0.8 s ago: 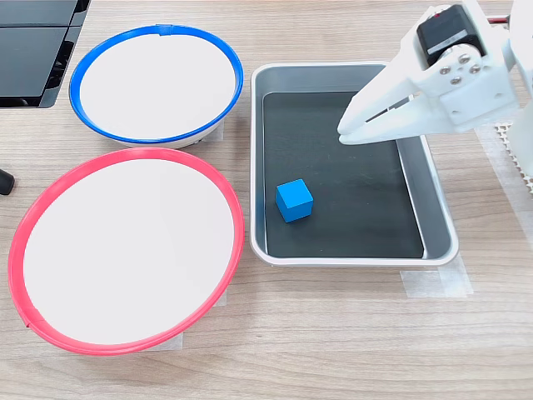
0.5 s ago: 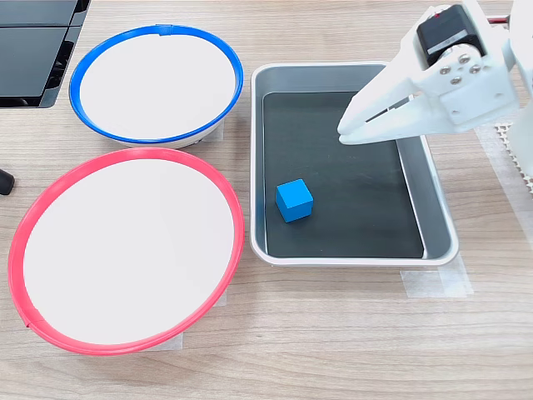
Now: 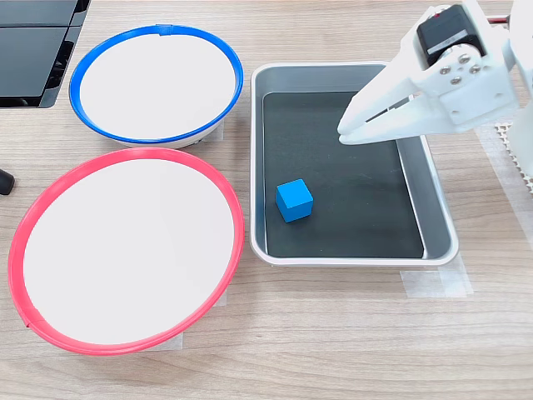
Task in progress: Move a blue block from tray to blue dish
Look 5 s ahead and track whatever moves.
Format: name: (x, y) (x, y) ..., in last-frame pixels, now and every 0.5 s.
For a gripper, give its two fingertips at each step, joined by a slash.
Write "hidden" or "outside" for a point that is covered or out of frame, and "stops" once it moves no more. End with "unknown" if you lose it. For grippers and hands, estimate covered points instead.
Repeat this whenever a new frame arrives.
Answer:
blue block: (294, 200) (294, 200) (294, 200) (294, 200) (294, 200) (294, 200) (293, 198) (318, 180) (296, 119) (152, 24) (172, 85)
white robot gripper: (341, 140)/(339, 131) (337, 147)/(336, 138) (304, 118)/(301, 108) (350, 172)/(326, 132) (332, 186)/(310, 146) (317, 203)/(297, 159) (301, 211)/(286, 174) (315, 200)/(305, 166) (296, 136)/(280, 105) (172, 25)/(134, 8) outside

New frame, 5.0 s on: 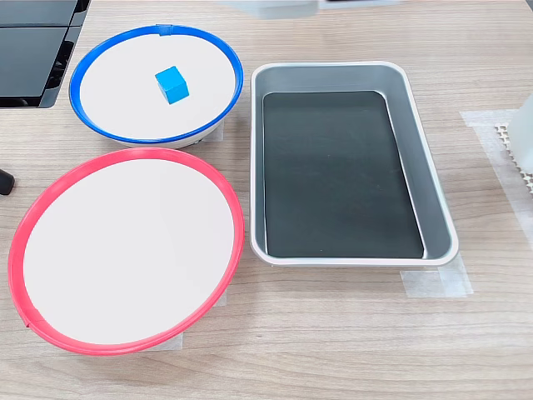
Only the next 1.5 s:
white robot gripper: outside (287, 112)/(287, 99) (310, 122)/(309, 110) (332, 132)/(330, 121)

